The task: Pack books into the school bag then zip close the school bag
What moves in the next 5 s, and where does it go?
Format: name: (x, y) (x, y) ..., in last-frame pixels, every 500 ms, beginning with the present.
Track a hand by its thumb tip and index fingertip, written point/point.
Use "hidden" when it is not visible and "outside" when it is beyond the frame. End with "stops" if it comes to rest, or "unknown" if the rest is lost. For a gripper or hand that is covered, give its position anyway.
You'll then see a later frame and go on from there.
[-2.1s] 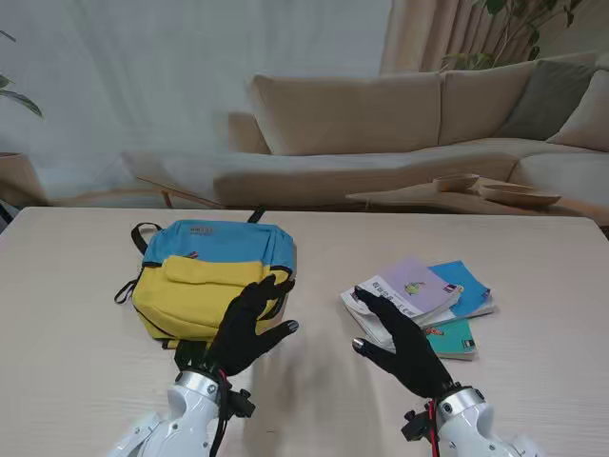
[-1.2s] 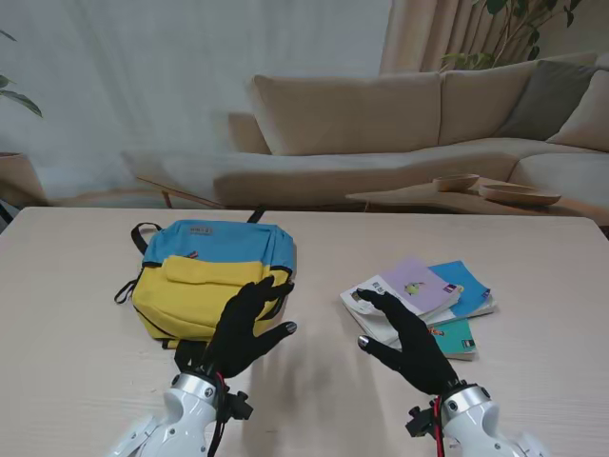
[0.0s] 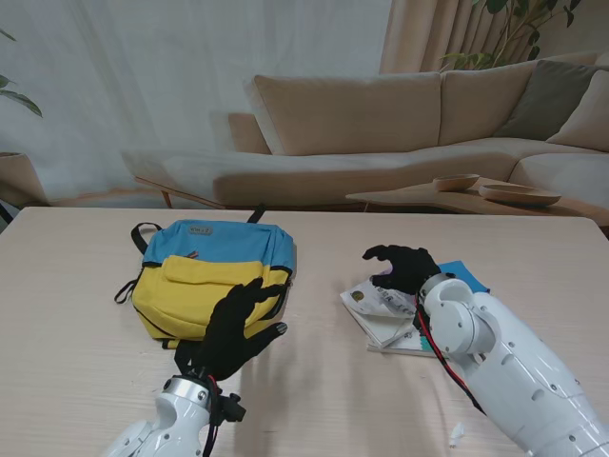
purple and white book: (402, 299) (402, 299) (403, 299) (405, 300) (407, 303) (408, 305) (405, 299) (398, 287) (377, 284) (357, 291) (348, 292)
left robot hand: (285, 328)/(285, 288) (284, 327)/(283, 288) (285, 326)/(283, 288) (285, 326)/(281, 288) (285, 326)/(281, 287) (285, 326)/(281, 287) (286, 324)/(283, 286) (296, 315)/(293, 275) (309, 298)/(308, 249) (325, 294)/(328, 258) (316, 293)/(315, 264)
right robot hand: (372, 280)/(364, 257) (386, 288)/(364, 263) (395, 298)/(362, 267) (396, 295)/(364, 266) (398, 294)/(372, 271) (400, 292)/(379, 274) (405, 288)/(382, 264) (408, 281)/(384, 250) (394, 282)/(371, 248) (378, 291)/(354, 254) (373, 290)/(353, 253)

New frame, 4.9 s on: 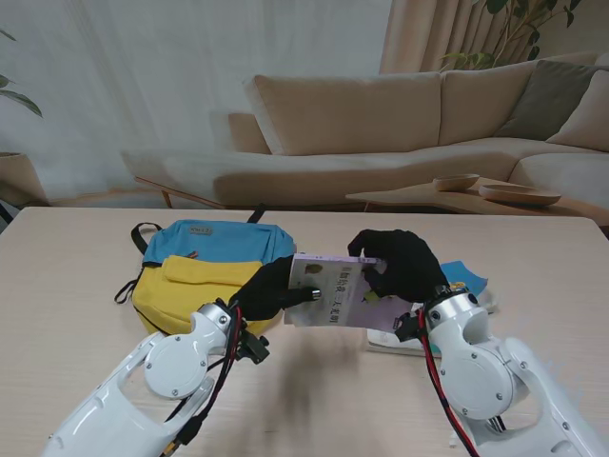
purple and white book: (351, 292) (333, 288) (314, 284) (330, 286) (337, 287) (341, 286) (348, 279) (357, 274) (357, 275) (357, 277) (350, 290)
left robot hand: (319, 294)/(319, 265) (301, 289)/(298, 258) (282, 283)/(277, 251) (293, 281)/(287, 250) (300, 278)/(293, 248) (286, 282)/(288, 250) (245, 300)/(255, 266) (202, 311)/(215, 278) (185, 311)/(198, 287) (175, 309)/(186, 296) (171, 302)/(181, 294)
right robot hand: (373, 291)/(351, 255) (372, 286)/(363, 242) (371, 280)/(375, 229) (362, 291)/(365, 242) (360, 292)/(370, 257) (364, 286)/(373, 260) (370, 280)/(381, 257) (379, 276)/(390, 254) (379, 276)/(390, 255) (379, 278)/(390, 256) (371, 289)/(380, 267)

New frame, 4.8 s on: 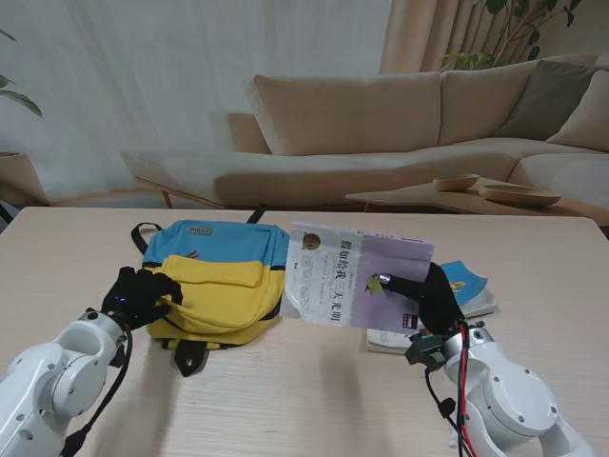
purple and white book: (357, 278) (338, 311) (319, 343) (292, 345) (265, 338) (248, 327) (235, 318) (226, 313) (221, 310) (221, 313) (221, 317)
blue and yellow school bag: (214, 283) (215, 291) (217, 299) (218, 304) (221, 310) (223, 317) (223, 323) stops
left robot hand: (168, 308)/(180, 301) (174, 293)/(183, 283) (180, 277)/(187, 266) (187, 277)/(194, 266) (195, 283)/(203, 271) (202, 294)/(209, 281) (208, 301)/(212, 286) stops
right robot hand: (379, 279)/(389, 257) (358, 306)/(365, 283) (336, 334)/(342, 309) (309, 334)/(313, 311) (281, 328)/(286, 308) (263, 319)/(270, 299) (249, 310)/(257, 291) (239, 304)/(248, 286) (233, 302)/(243, 284) (242, 303)/(250, 284) (255, 303)/(261, 282)

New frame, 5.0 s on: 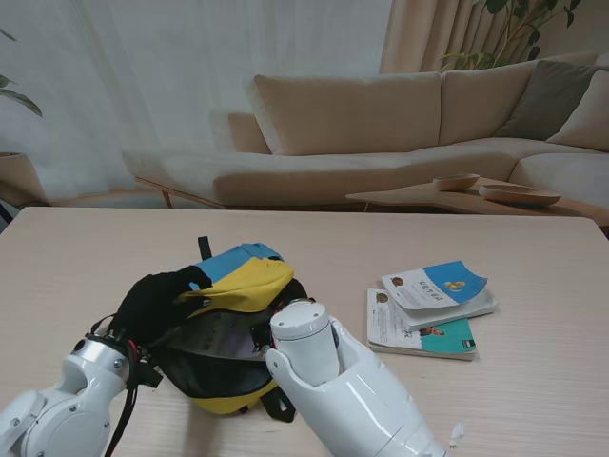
purple and white book: (221, 317) (220, 321) (220, 325) (220, 327) (221, 328) (222, 329) hidden hidden hidden hidden hidden
left robot hand: (207, 302)/(210, 287) (208, 301)/(212, 286) (207, 300)/(210, 284) (205, 298)/(207, 282) (205, 299)/(207, 283) (211, 304)/(213, 289) (223, 338)/(225, 323) (232, 348)/(234, 322) (239, 339)/(240, 305) (242, 328)/(246, 292) (247, 332)/(253, 293)
right robot hand: (255, 303)/(261, 282) (247, 306)/(255, 284) (258, 304)/(262, 283) (266, 304)/(269, 282) (275, 313)/(270, 293) (307, 335)/(286, 302) (330, 305)/(324, 279) (347, 294)/(346, 272) (371, 288)/(366, 265) (401, 282)/(389, 258) (419, 285)/(402, 258)

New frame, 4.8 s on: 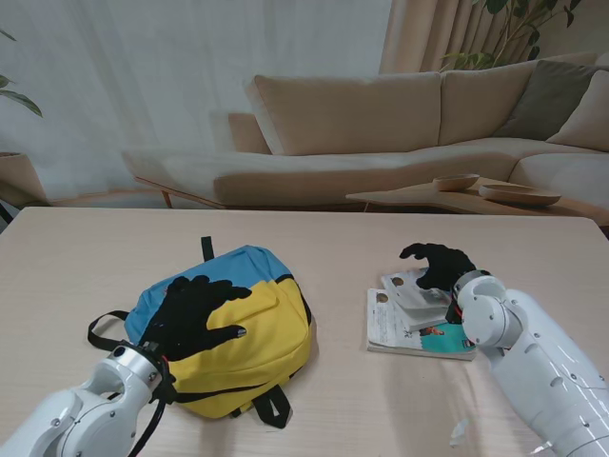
blue and white book: (439, 292) (439, 294) (440, 296) (442, 300) (448, 306) (450, 311) (450, 311) (446, 303) (427, 288) (398, 276) (366, 276)
teal and white book: (420, 324) (420, 326) (420, 327) (423, 331) (429, 338) (431, 344) stops
left robot hand: (245, 331)/(250, 292) (249, 333)/(256, 295) (254, 335)/(262, 297) (256, 336)/(265, 298) (254, 338)/(264, 299) (253, 338)/(262, 299) (253, 338)/(261, 299) (254, 338)/(262, 299) (266, 330)/(274, 290) (293, 314)/(299, 269) (314, 299)/(316, 249)
right robot hand: (417, 283)/(401, 256) (423, 288)/(403, 262) (429, 293)/(406, 268) (432, 296)/(409, 273) (429, 294)/(414, 279) (431, 297)/(417, 283) (434, 296)/(417, 281) (438, 286)/(422, 269) (430, 275)/(411, 254) (404, 266)/(386, 242) (370, 268)/(351, 241)

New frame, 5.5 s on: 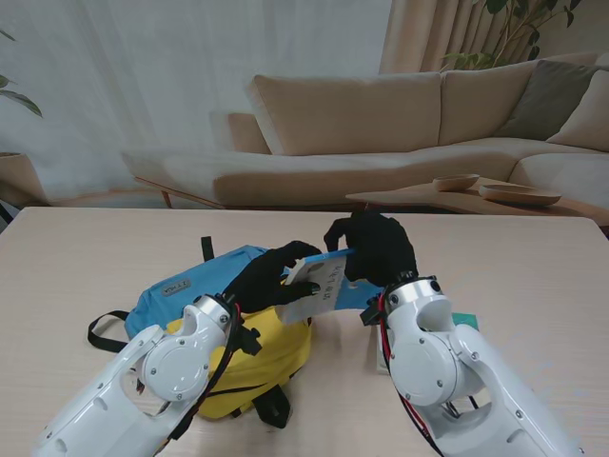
blue and white book: (342, 283) (332, 282) (300, 276) (285, 268) (293, 267) (300, 271) (313, 266) (327, 259) (339, 253) (342, 254) (344, 257)
left robot hand: (319, 288)/(321, 253) (311, 287)/(310, 256) (285, 273)/(277, 243) (266, 269)/(255, 239) (271, 268)/(256, 237) (278, 271)/(261, 239) (268, 287)/(260, 254) (254, 308)/(258, 272) (243, 351)/(253, 318) (240, 368)/(251, 347) (237, 348)/(248, 336)
right robot hand: (350, 278)/(330, 250) (339, 281)/(320, 253) (334, 259)/(320, 221) (343, 265)/(344, 221) (333, 268)/(341, 234) (331, 266)/(341, 241) (341, 259)/(351, 238) (354, 250)/(365, 231) (365, 245)/(377, 227) (368, 246)/(378, 228) (371, 248)/(382, 230)

